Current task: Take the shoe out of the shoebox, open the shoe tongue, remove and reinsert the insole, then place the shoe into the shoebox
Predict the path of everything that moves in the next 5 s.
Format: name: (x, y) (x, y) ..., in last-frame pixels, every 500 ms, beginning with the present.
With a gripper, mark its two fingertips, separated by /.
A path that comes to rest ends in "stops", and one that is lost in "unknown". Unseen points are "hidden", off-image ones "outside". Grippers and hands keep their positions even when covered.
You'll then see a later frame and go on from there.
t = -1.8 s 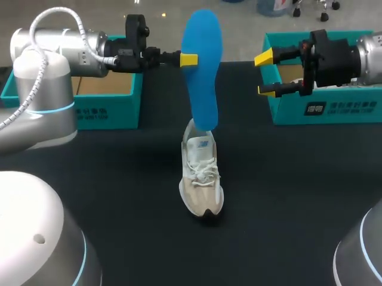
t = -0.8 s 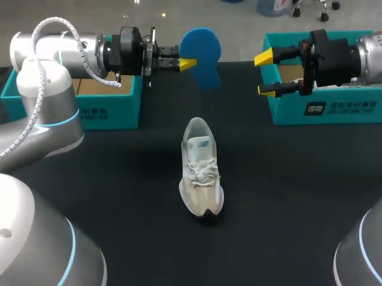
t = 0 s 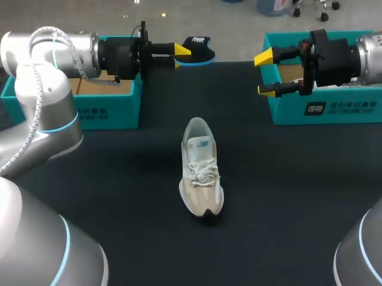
black and blue insole: (196, 52) (197, 57) (200, 61) (213, 64) (221, 63) (222, 63) (223, 62) (227, 58) (229, 57) (226, 47) (217, 38)
robot's left gripper: (190, 55)/(190, 57) (191, 60)/(191, 62) (192, 66)/(192, 68) (208, 68)/(208, 70) (216, 68)/(216, 70) (216, 67)/(216, 68) (214, 63)/(214, 73) (187, 60)/(186, 84) (163, 65)/(160, 85) (153, 76)/(146, 92) (152, 76)/(143, 92)
robot's right gripper: (255, 64)/(258, 89) (255, 64)/(258, 89) (251, 64)/(256, 88) (228, 55)/(233, 81) (219, 63)/(222, 76) (221, 69)/(223, 75) (222, 69)/(223, 70) (227, 67)/(228, 69) (229, 69)/(230, 70) (227, 59)/(228, 59) (218, 52)/(218, 53)

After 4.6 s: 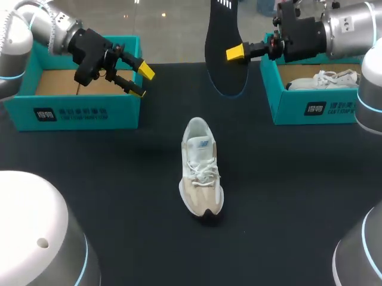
black and blue insole: (226, 44) (215, 37) (214, 47) (213, 57) (212, 67) (207, 64) (199, 68) (196, 76) (195, 86) (193, 93) (192, 100)
robot's right gripper: (227, 57)/(227, 57) (217, 51)/(217, 51) (216, 52)/(216, 52) (215, 75)/(215, 75) (214, 87)/(214, 87) (209, 84)/(209, 84) (198, 90)/(198, 89) (199, 93)/(199, 92) (196, 102)/(196, 101) (196, 112)/(196, 112) (193, 118)/(193, 117)

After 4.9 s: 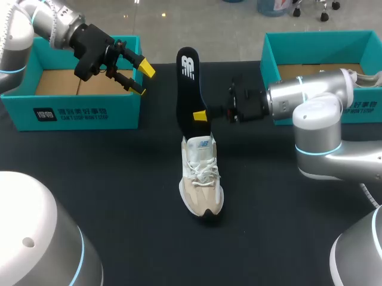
black and blue insole: (192, 98) (192, 105) (193, 111) (193, 116) (193, 118) (194, 119) (196, 119) (197, 119) (197, 123) (197, 127) (196, 132)
robot's right gripper: (193, 116)/(194, 116) (193, 124)/(193, 123) (195, 130)/(195, 129) (195, 137)/(196, 137) (195, 139)/(196, 139) (196, 140)/(197, 139) (194, 137)/(196, 133) (194, 129)/(195, 127) (195, 135)/(195, 135) (195, 140)/(196, 139) (194, 134)/(195, 133)

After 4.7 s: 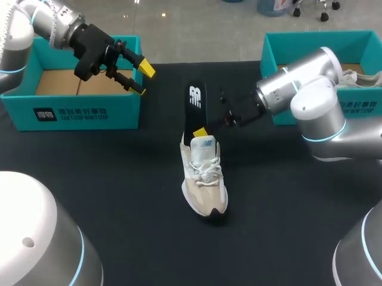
black and blue insole: (197, 128) (196, 134) (195, 140) (196, 139) (196, 144) (197, 150) (196, 150) (198, 156) (199, 160) (199, 163) (200, 166)
robot's right gripper: (194, 137)/(195, 135) (193, 135)/(193, 135) (194, 146)/(194, 146) (191, 137)/(191, 135) (191, 138)/(191, 138) (191, 144)/(191, 143) (190, 135)/(190, 134) (191, 144)/(191, 144) (188, 139)/(189, 137) (187, 139)/(187, 139) (188, 147)/(188, 147)

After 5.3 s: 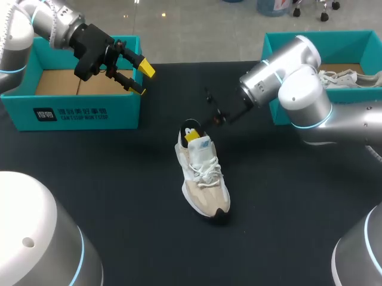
robot's right gripper: (186, 141)/(187, 139) (186, 139)/(186, 139) (188, 147)/(188, 146) (186, 144)/(186, 142) (187, 140)/(188, 138) (188, 143)/(188, 143) (188, 145)/(189, 145) (187, 144)/(188, 141) (190, 142)/(191, 139) (191, 139)/(193, 135) (189, 135)/(192, 130)

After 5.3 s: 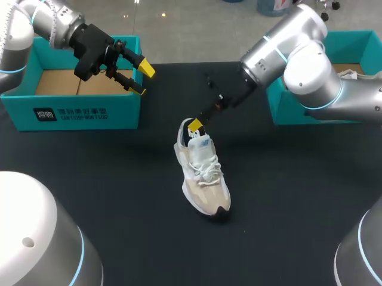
robot's right gripper: (190, 130)/(194, 125) (191, 132)/(191, 131) (192, 141)/(192, 141) (190, 140)/(191, 138) (189, 140)/(193, 133) (192, 132)/(199, 122) (190, 116)/(197, 109) (195, 115)/(195, 115) (198, 123)/(198, 123) (199, 128)/(199, 128) (197, 139)/(197, 139)

